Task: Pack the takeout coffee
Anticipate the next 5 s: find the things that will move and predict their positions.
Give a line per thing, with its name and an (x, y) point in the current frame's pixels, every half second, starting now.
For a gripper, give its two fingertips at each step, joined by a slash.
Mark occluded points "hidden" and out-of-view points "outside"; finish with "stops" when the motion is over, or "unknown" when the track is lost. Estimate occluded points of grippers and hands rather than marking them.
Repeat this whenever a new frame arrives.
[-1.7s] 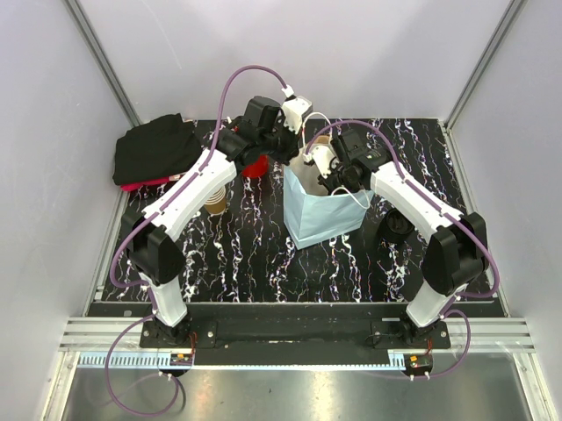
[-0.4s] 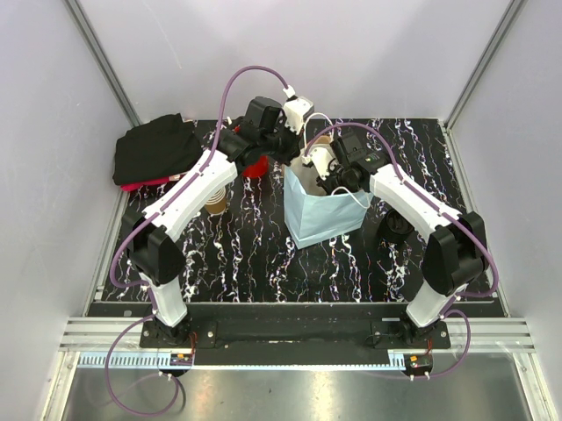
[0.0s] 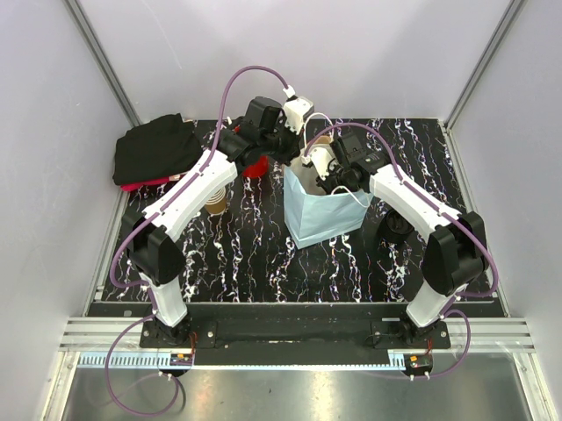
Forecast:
coffee cup with black lid: hidden hidden hidden hidden hidden hidden hidden (327, 198) hidden hidden (336, 212)
robot's right gripper: (334, 202)/(334, 201) (334, 202)/(334, 202) (333, 202)/(334, 202) (333, 203)/(334, 203) (333, 204)/(334, 204) (333, 207)/(335, 204) (330, 210)/(337, 202) (329, 209)/(339, 196) (331, 196)/(343, 181) (334, 184)/(347, 167) (341, 166)/(356, 148)

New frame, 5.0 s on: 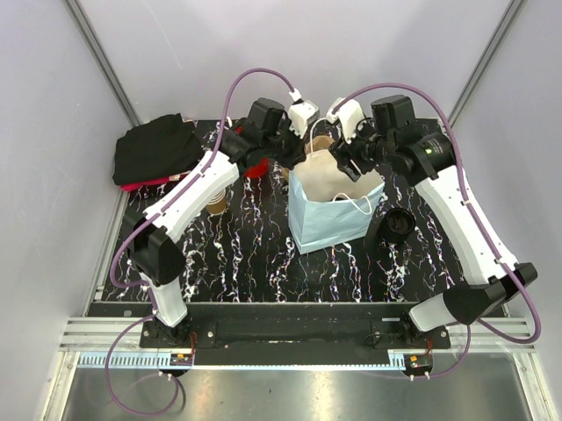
robot's left gripper: (306, 158)/(306, 158) (312, 155)/(312, 155) (314, 150)/(318, 155) (281, 116)/(302, 136) (218, 108)/(246, 121) (219, 112)/(243, 121) (229, 118)/(249, 125) (230, 118)/(249, 126) (231, 120)/(250, 128) (233, 124)/(249, 129) (238, 126)/(245, 129)
robot's right gripper: (340, 166)/(355, 148) (363, 151)/(382, 133) (379, 149)/(401, 133) (382, 147)/(414, 127) (402, 137)/(438, 123) (406, 148)/(439, 140) (401, 150)/(433, 143) (400, 151)/(431, 144) stops

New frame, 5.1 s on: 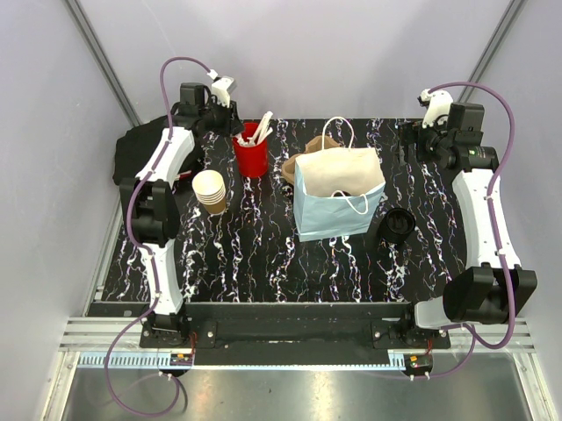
white wrapped straw: (245, 150) (243, 142) (240, 129) (232, 114) (239, 114) (265, 130) (285, 137) (297, 139) (308, 142) (315, 147) (320, 154)
robot's left gripper: (240, 127)/(244, 128) (241, 125)/(243, 126) (236, 101)/(237, 102) (227, 84)/(227, 85) (228, 86)/(229, 87) (258, 102)/(259, 103) (276, 105)/(276, 105) (297, 113)/(298, 114) (306, 111)/(306, 111) (319, 124)/(319, 125) (322, 129)/(322, 129)

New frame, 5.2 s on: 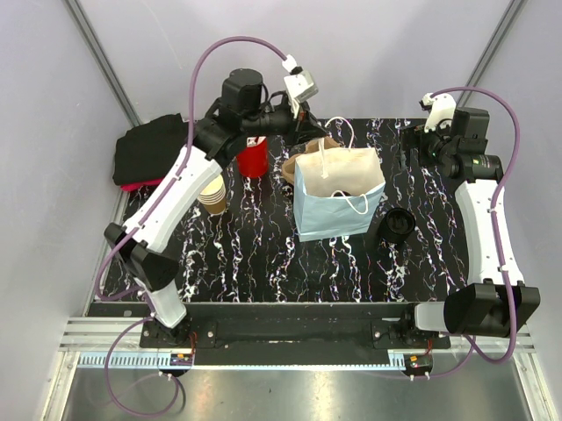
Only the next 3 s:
white wrapped straw: (322, 157) (319, 169) (312, 182) hidden hidden hidden hidden
robot's left gripper: (326, 131)/(327, 131) (328, 140)/(328, 141) (315, 154)/(318, 161) (293, 126)/(308, 153) (228, 96)/(256, 118) (164, 104)/(197, 115) (112, 101)/(154, 108)
robot's right gripper: (398, 155)/(430, 147) (398, 156)/(430, 148) (398, 155)/(430, 147) (399, 154)/(431, 145) (404, 147)/(438, 134) (408, 139)/(443, 124) (416, 122)/(456, 110)

